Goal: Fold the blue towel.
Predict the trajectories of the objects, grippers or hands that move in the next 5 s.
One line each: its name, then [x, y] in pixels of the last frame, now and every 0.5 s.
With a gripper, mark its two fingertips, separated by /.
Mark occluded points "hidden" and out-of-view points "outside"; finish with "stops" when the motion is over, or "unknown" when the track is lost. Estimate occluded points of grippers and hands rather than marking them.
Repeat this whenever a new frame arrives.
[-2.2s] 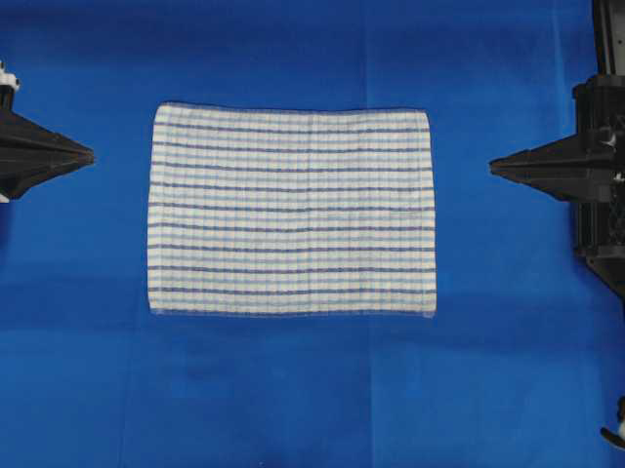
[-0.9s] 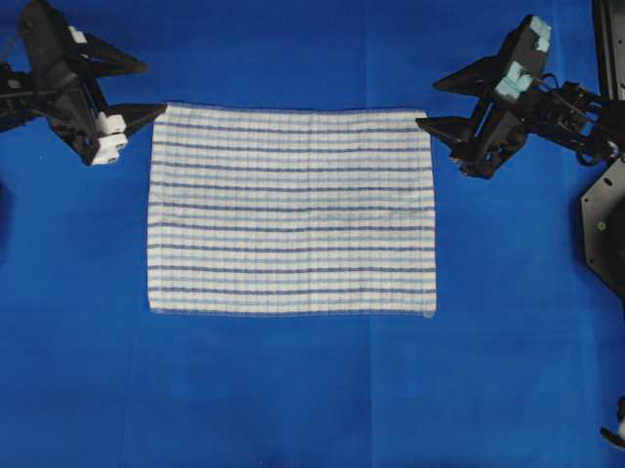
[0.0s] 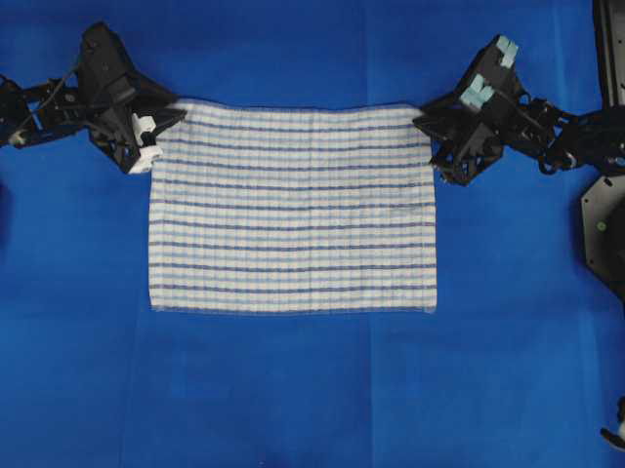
blue and white striped towel: [293, 209] [294, 206] [293, 205] [293, 214] [294, 234] [294, 250] [293, 252] stops
robot's left gripper: [171, 101]/[179, 116] [170, 114]/[172, 119] [166, 106]/[169, 112] [176, 118]/[178, 124] [173, 168]/[173, 176] [164, 218]/[164, 225] [165, 249]/[164, 256] [171, 268]/[170, 277] [173, 248]/[166, 299] [161, 181]/[161, 232] [173, 159]/[178, 205]
robot's right gripper: [419, 123]/[429, 110] [420, 117]/[423, 113] [421, 112]/[424, 108] [423, 127]/[426, 123] [425, 165]/[427, 161] [435, 206]/[436, 201] [436, 238]/[437, 233] [428, 278]/[428, 273] [422, 308]/[432, 253] [425, 250]/[435, 195] [419, 219]/[437, 170]

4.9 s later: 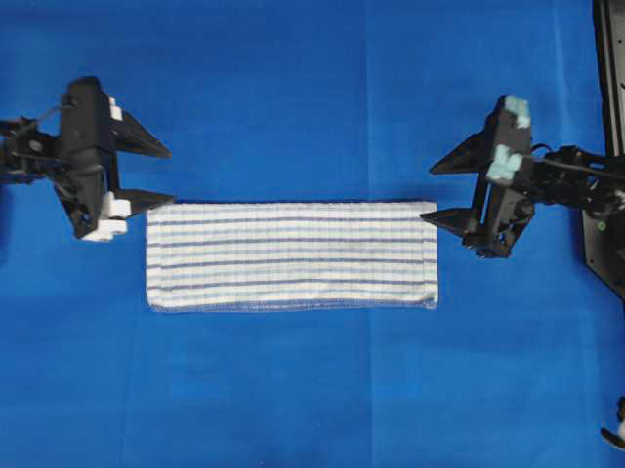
blue and white striped towel: [292, 256] [292, 256] [292, 256] [293, 251] [295, 236] [304, 206] [324, 178] [337, 175] [342, 183] [337, 190] [321, 195]
robot's left gripper: [167, 154]/[172, 202] [175, 185]/[178, 226] [177, 210]/[177, 215] [179, 207]/[179, 213] [180, 201]/[181, 207] [219, 247]/[220, 253] [318, 265]/[318, 272] [385, 279]/[386, 285] [382, 292]/[383, 299] [334, 294]/[335, 300] [307, 292]/[308, 297]
robot's right gripper: [421, 218]/[439, 168] [411, 229]/[428, 182] [418, 218]/[419, 213] [416, 217]/[417, 212] [419, 215]/[419, 211] [390, 121]/[392, 117] [365, 57]/[367, 53] [369, 33]/[372, 29] [363, 34]/[365, 30] [324, 45]/[326, 41] [296, 55]/[298, 51]

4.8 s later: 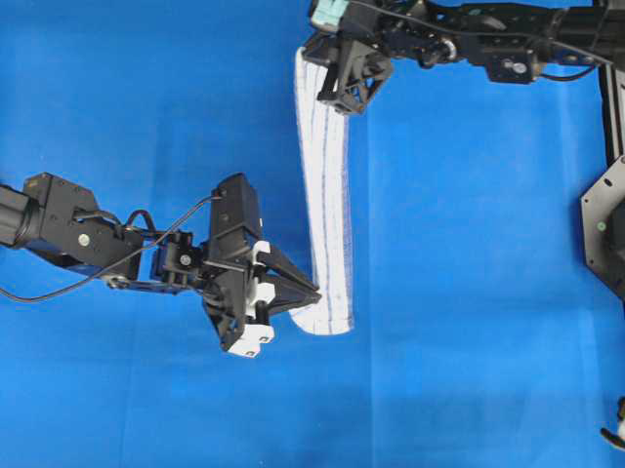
blue and white striped towel: [325, 195] [314, 195] [301, 196] [295, 196] [295, 196] [295, 196] [295, 196] [295, 195] [295, 194] [295, 199] [293, 214]
robot's left gripper: [318, 293]/[319, 299] [303, 291]/[304, 297] [281, 262]/[293, 315] [255, 200]/[265, 257] [238, 90]/[256, 145] [233, 66]/[255, 120] [234, 29]/[263, 74] [245, 36]/[273, 76] [263, 61]/[267, 66] [264, 54]/[267, 60] [261, 65]/[264, 71]
robot's right gripper: [303, 51]/[305, 47] [296, 64]/[300, 56] [285, 84]/[307, 36] [321, 75]/[345, 23] [360, 90]/[387, 42] [356, 86]/[384, 40] [336, 77]/[370, 43] [336, 81]/[368, 56] [341, 79]/[346, 75] stops

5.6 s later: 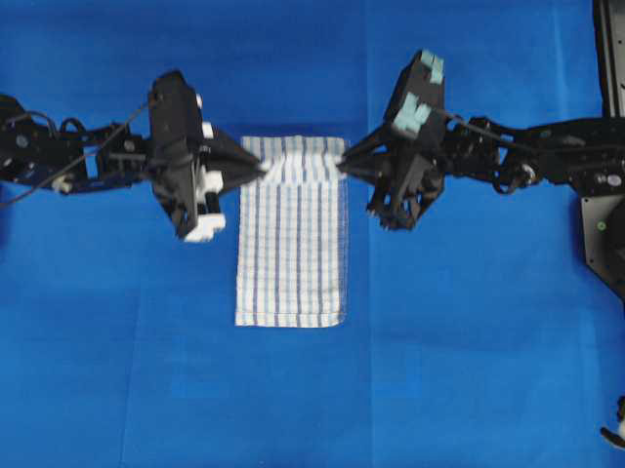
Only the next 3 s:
blue and white striped towel: [292, 232] [292, 251] [291, 257] stops
robot's left gripper: [263, 166]/[265, 173] [259, 251]/[259, 259] [252, 294]/[251, 302] [249, 284]/[248, 304] [235, 259]/[229, 319] [172, 221]/[159, 287] [108, 194]/[93, 261]
robot's right gripper: [340, 167]/[344, 160] [336, 240]/[339, 233] [336, 278]/[338, 270] [331, 294]/[340, 261] [338, 303]/[347, 244] [423, 269]/[420, 202] [492, 258]/[485, 192]

